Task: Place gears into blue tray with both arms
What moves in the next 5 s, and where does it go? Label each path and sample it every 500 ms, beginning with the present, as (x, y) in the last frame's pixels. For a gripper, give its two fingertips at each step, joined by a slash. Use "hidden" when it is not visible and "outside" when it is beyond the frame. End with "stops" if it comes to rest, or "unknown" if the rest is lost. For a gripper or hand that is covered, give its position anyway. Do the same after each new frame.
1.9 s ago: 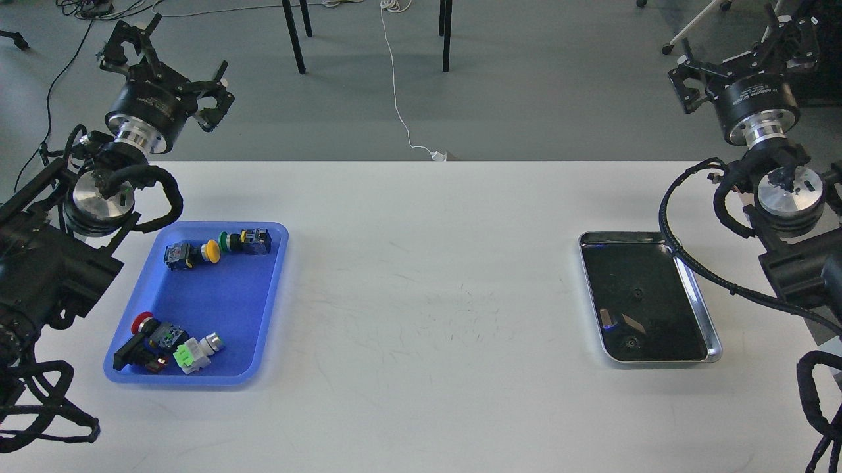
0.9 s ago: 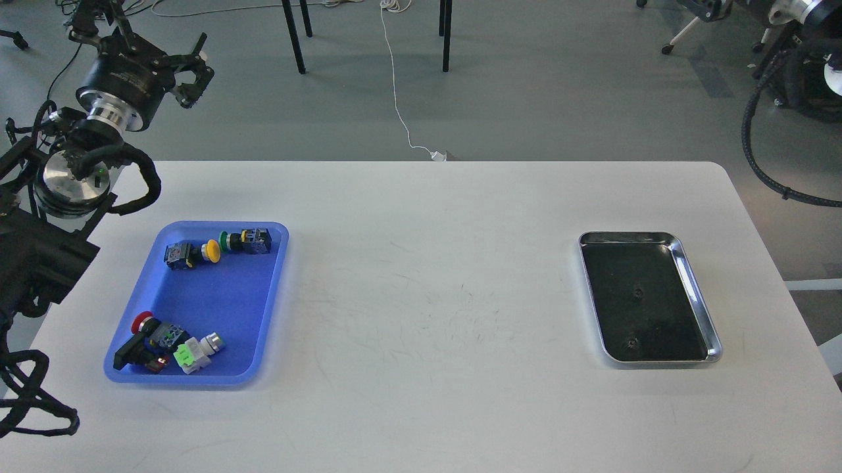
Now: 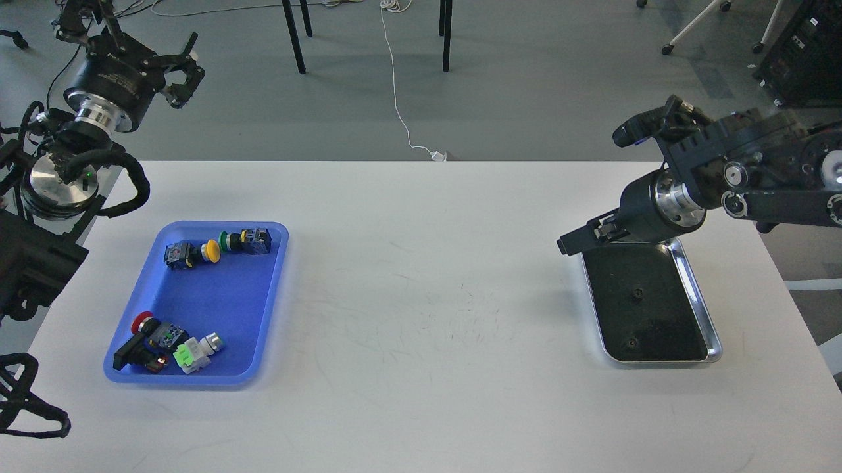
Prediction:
small black gear: (633, 343) (633, 343) hidden (633, 343) (633, 343) (604, 269) (505, 281) (469, 298) hidden (466, 297) (466, 297)
robot's left gripper: outside/(188, 35) outside/(186, 36) outside/(188, 38) outside/(178, 38) outside/(170, 36) outside/(165, 34) outside/(166, 34) outside/(152, 33) outside/(145, 34) outside/(166, 24) (363, 8)/(362, 67)
robot's right gripper: (561, 241)/(600, 225) (618, 320)/(647, 303) (622, 345)/(648, 330) (619, 348)/(637, 337) (627, 351)/(637, 346) (607, 279)/(616, 275) (492, 281)/(500, 276) (463, 309)/(471, 303) (452, 303)/(476, 288) (451, 169)/(493, 169) (655, 33)/(650, 87)

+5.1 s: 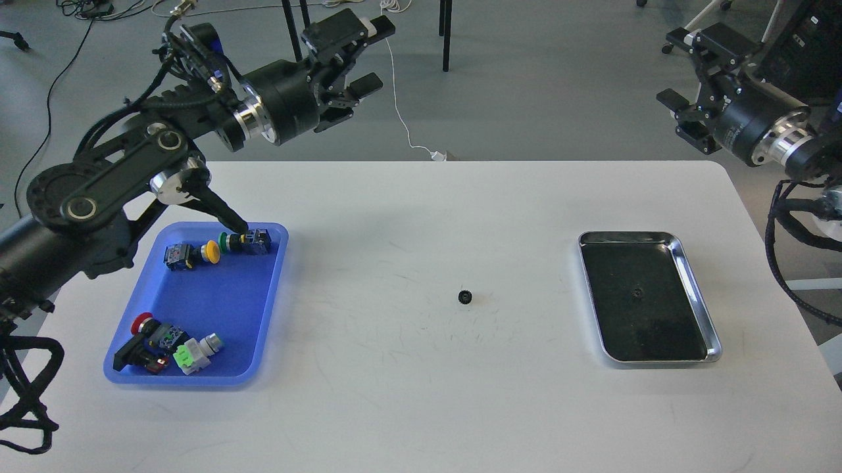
small black gear: (466, 297) (466, 297) (466, 297) (466, 297) (467, 300) (413, 245) (251, 260) (204, 287) (199, 292) stops
robot's left gripper: (409, 46)/(392, 91) (510, 268)/(474, 237) (498, 306)/(477, 275) (481, 305)/(468, 287) (476, 306)/(470, 297) (429, 250)/(421, 244) (240, 266)/(231, 261) (208, 286)/(185, 273) (211, 241)/(174, 231) (192, 26)/(193, 74) outside/(231, 38)
robot's right gripper: (694, 35)/(675, 93) (791, 83)/(736, 133) (800, 149)/(744, 192) (799, 148)/(742, 189) (797, 145)/(739, 187) (807, 136)/(746, 177) (807, 133)/(747, 175) (810, 134)/(750, 176) (833, 130)/(770, 173) outside (811, 36)/(811, 89)

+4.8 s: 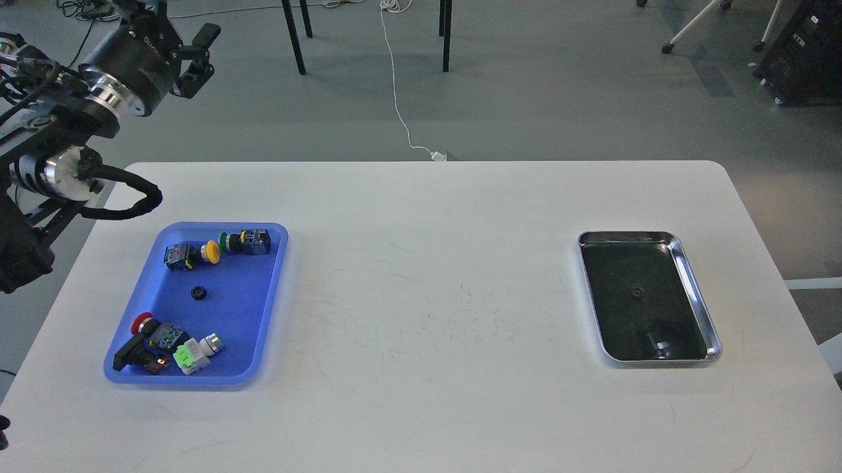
small black gear: (637, 292) (637, 292) (637, 292) hidden hidden hidden hidden hidden hidden hidden (455, 302)
robot's left gripper: outside/(211, 26) outside/(240, 55) (182, 0)/(232, 58) (169, 3)/(222, 60) (171, 2)/(224, 59) (167, 4)/(220, 61) (167, 3)/(219, 60) outside/(205, 56) outside/(197, 58) (142, 0)/(197, 58) outside/(189, 50)
robot's right gripper: outside (633, 135)/(672, 143) (627, 268)/(666, 250) (630, 300)/(658, 286) (628, 304)/(647, 294) (635, 295)/(639, 292) (550, 263)/(554, 261) (456, 308)/(460, 305) (446, 314)/(451, 309) (452, 314)/(472, 296) (434, 228)/(471, 212)

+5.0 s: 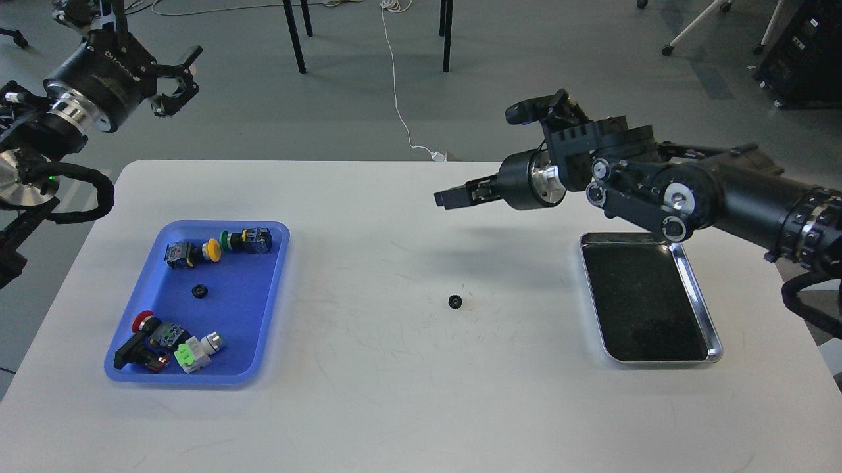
small black gear: (455, 302) (455, 302) (455, 302) hidden (455, 302) (442, 298) (370, 273) (299, 249) (260, 258) (243, 281) (245, 290)
robot's left gripper: outside/(190, 49) outside/(356, 51) (510, 195)/(470, 181) (498, 298)/(479, 269) (474, 315)/(457, 287) (465, 304)/(457, 293) (457, 296)/(451, 287) (325, 228)/(317, 221) (271, 277)/(262, 269) (256, 288)/(241, 274) (254, 215)/(215, 203)
robot's right gripper: (435, 220)/(472, 205) (648, 36)/(661, 81) (778, 90)/(745, 148) (788, 125)/(748, 179) (771, 120)/(730, 175) (766, 119)/(725, 173) (770, 111)/(727, 166) (775, 102)/(730, 158) (776, 99)/(730, 155) (782, 98)/(735, 154) outside/(779, 91)

